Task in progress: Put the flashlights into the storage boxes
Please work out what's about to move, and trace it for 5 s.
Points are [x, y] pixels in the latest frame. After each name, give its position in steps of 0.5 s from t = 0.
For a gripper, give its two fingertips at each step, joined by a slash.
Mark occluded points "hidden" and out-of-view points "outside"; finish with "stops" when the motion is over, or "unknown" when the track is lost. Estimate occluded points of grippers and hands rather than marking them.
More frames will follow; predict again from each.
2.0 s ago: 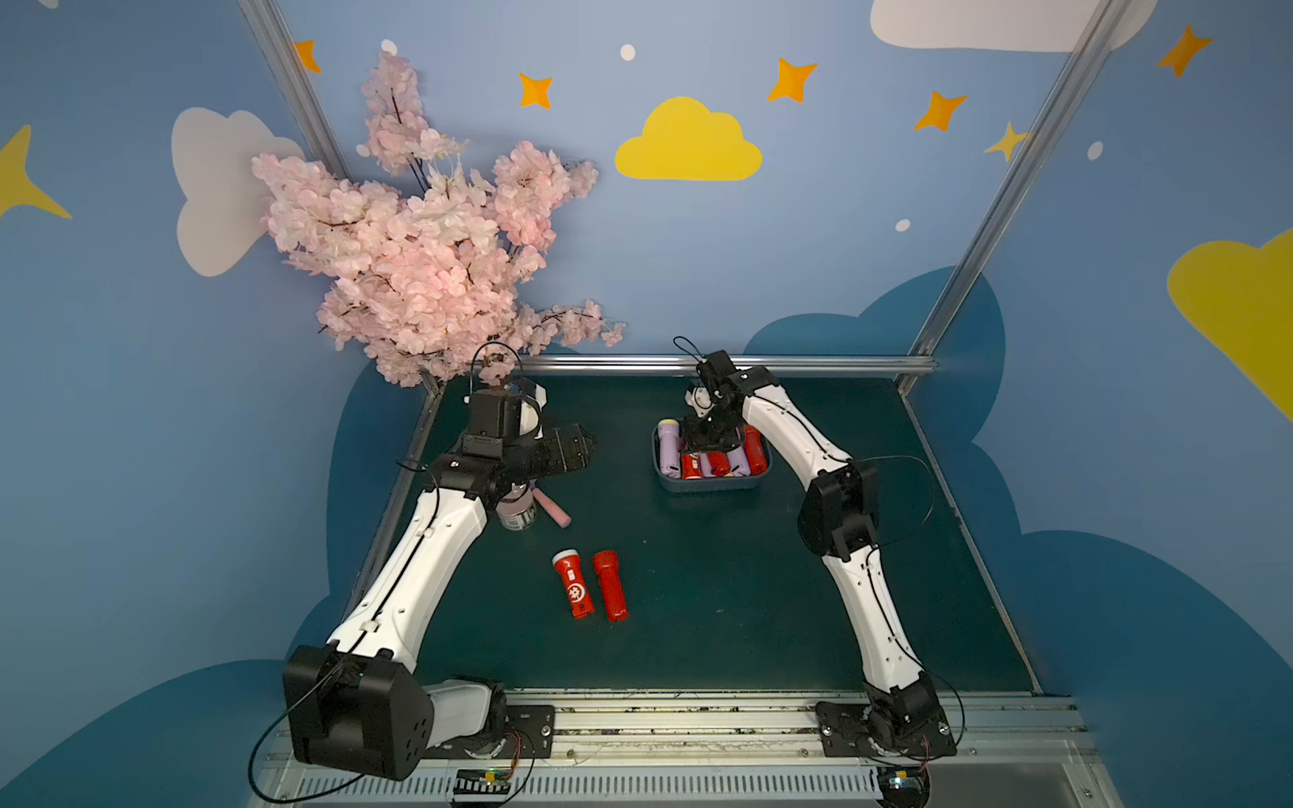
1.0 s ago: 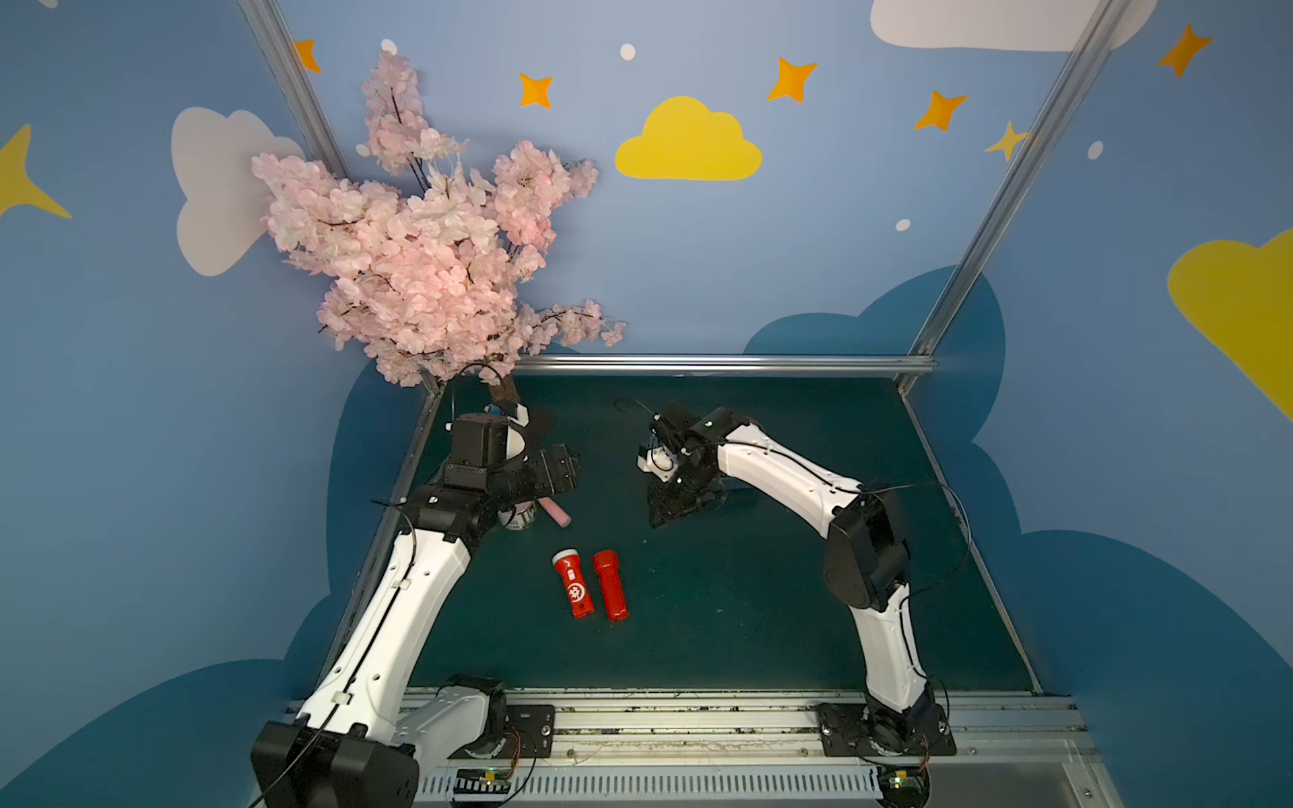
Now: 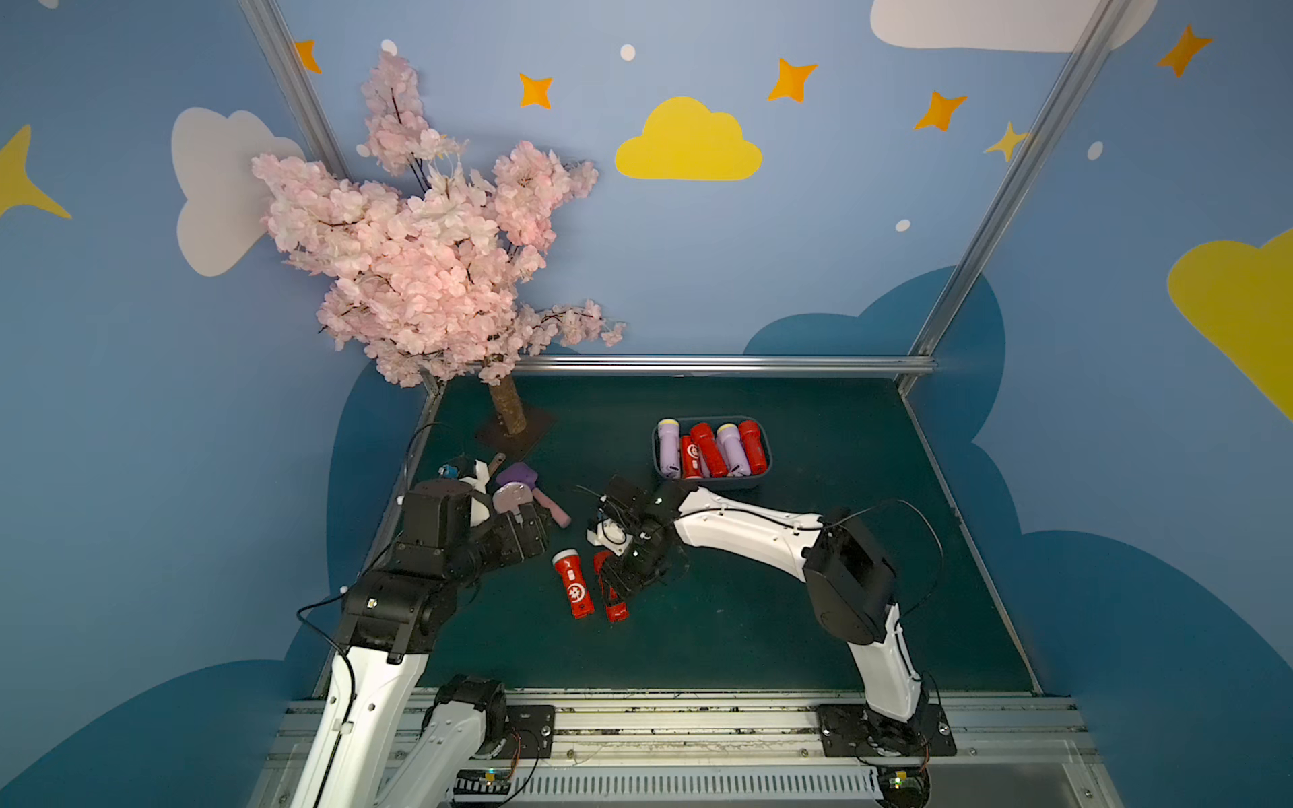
plain red flashlight: [610, 586] [610, 586] [608, 584] [642, 543] [681, 459] [688, 453] stops
left gripper: [542, 551]/[542, 525] [537, 578]/[537, 547] [542, 576]/[542, 545] [554, 547]/[558, 521] [568, 517]/[570, 491] [573, 489]/[575, 464] [576, 473]/[578, 448] [577, 477]/[581, 452] [595, 523]/[600, 496] [595, 562]/[610, 539] [581, 591]/[611, 572]
right gripper: [600, 594]/[634, 584] [596, 596]/[628, 588] [600, 596]/[624, 586] [636, 553]/[661, 545] [675, 471]/[699, 463] [681, 463]/[704, 459] [684, 459]/[710, 457] [689, 435]/[718, 437] [712, 446]/[737, 452] [726, 475]/[749, 483] [729, 492]/[752, 501]

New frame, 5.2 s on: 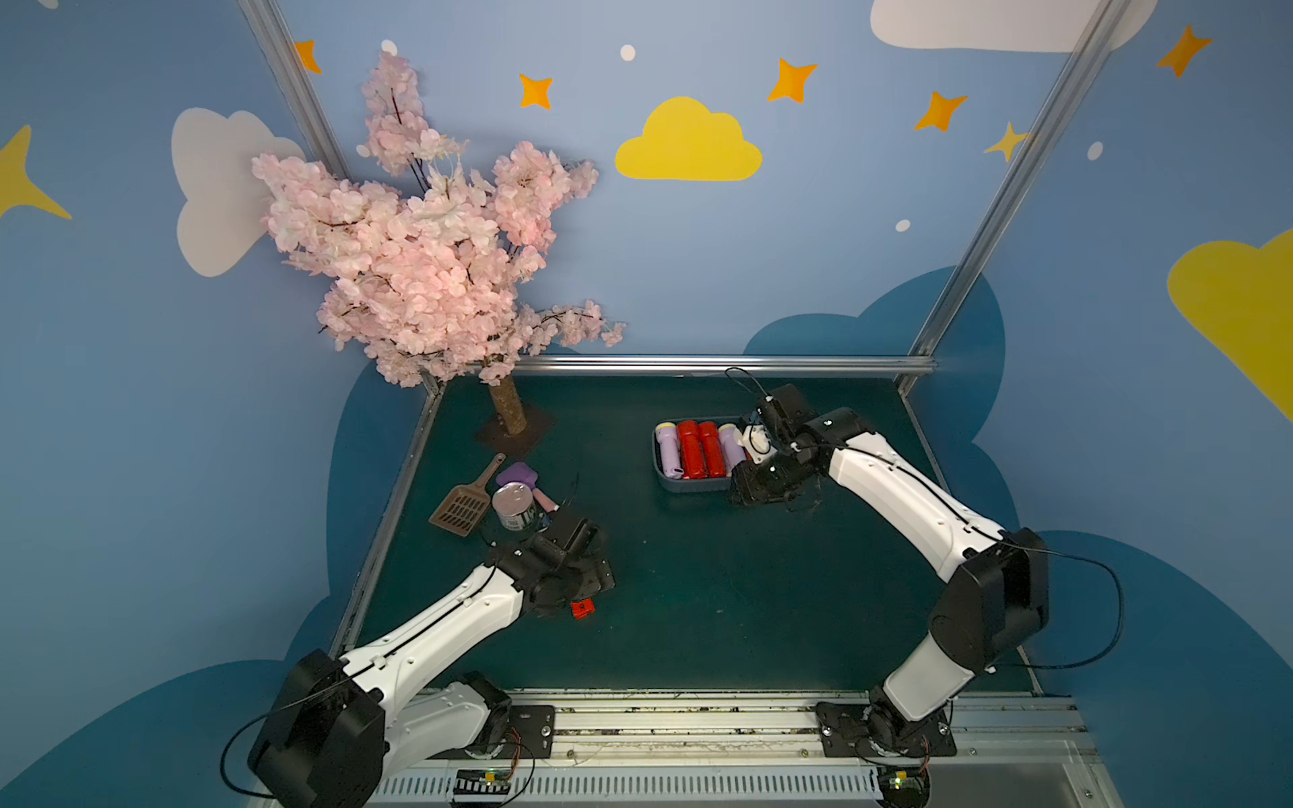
red flashlight with white logo: [574, 584] [574, 584] [579, 582] [585, 573] [604, 535] [637, 485] [674, 451] [708, 444] [717, 448] [723, 465] [723, 503]
left gripper: [574, 602]/[610, 584] [566, 604]/[606, 590] [567, 597]/[599, 590] [573, 587]/[603, 583] [590, 550]/[620, 546] [623, 500]/[653, 498] [659, 462]/[688, 462] [694, 450]/[723, 448] [701, 459]/[729, 454] stops
right gripper: [729, 495]/[752, 503] [729, 493]/[752, 503] [728, 493]/[750, 501] [727, 484]/[750, 492] [730, 480]/[753, 488] [748, 481]/[770, 488] [769, 488]/[792, 495] [780, 500]/[802, 508] stops

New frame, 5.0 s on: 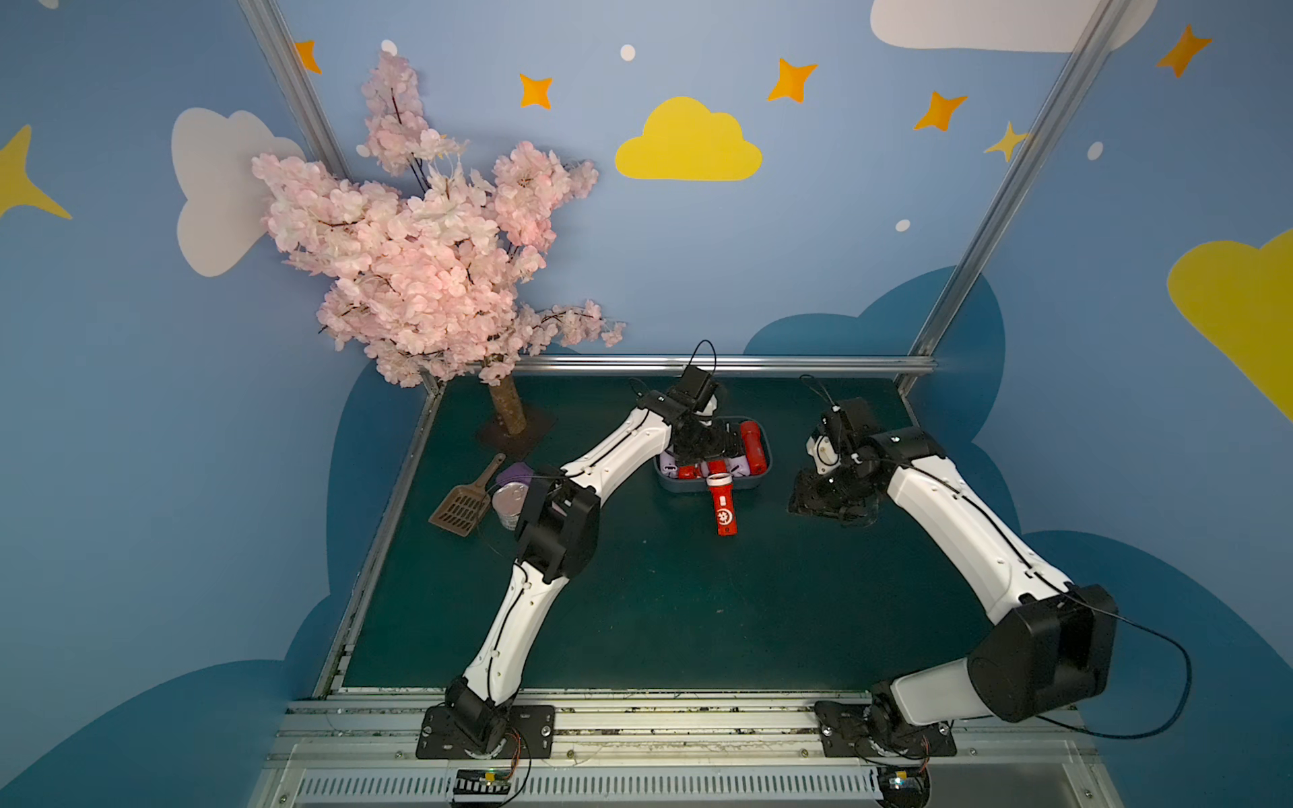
red flashlight with white logo: [723, 503] [723, 503] [723, 503] hidden hidden [723, 503] [721, 503] [721, 494] [727, 464] [717, 451] [717, 445]
left gripper: [693, 459]/[735, 454] [707, 497]/[748, 496] [712, 527]/[752, 528] [708, 530]/[747, 534] [710, 528]/[745, 530] [710, 523]/[739, 526] [707, 523]/[735, 527] [707, 515]/[735, 518] [713, 485]/[741, 486] [703, 463]/[730, 464] [703, 453]/[729, 453]
right gripper: [788, 505]/[810, 513] [788, 512]/[810, 520] [791, 518]/[814, 526] [800, 524]/[822, 532] [805, 526]/[827, 534] [807, 527]/[829, 535] [810, 527]/[830, 535] [810, 527]/[830, 535] [807, 523]/[827, 532] [802, 515]/[822, 523] [799, 509]/[820, 517]

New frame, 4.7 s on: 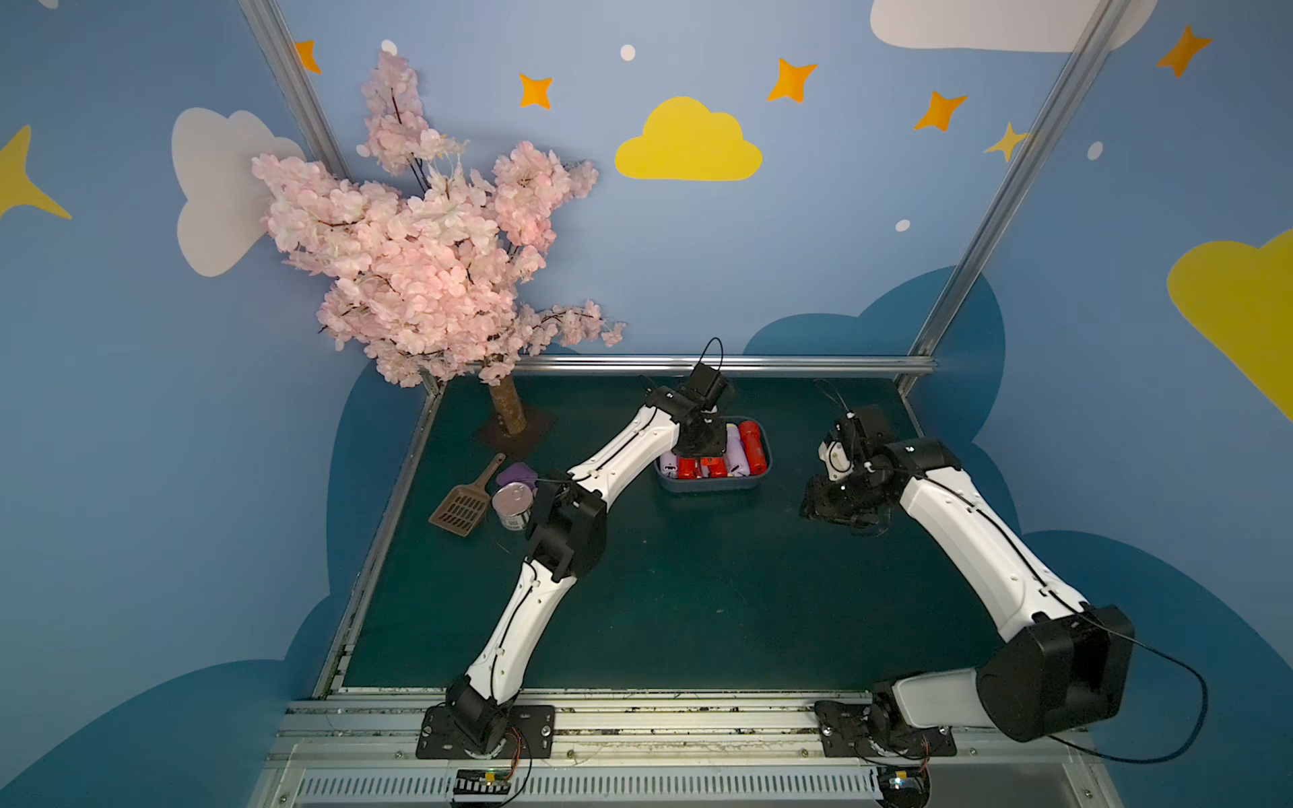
left gripper: [699, 454]/[725, 454] [705, 452]/[731, 452] [707, 450]/[736, 448] [707, 450]/[737, 448] [711, 428]/[749, 428] [653, 441]/[678, 432] [540, 511]/[552, 494] [526, 538]/[538, 524] [530, 546]/[542, 532] [535, 538]/[546, 525] [539, 529]/[550, 519]

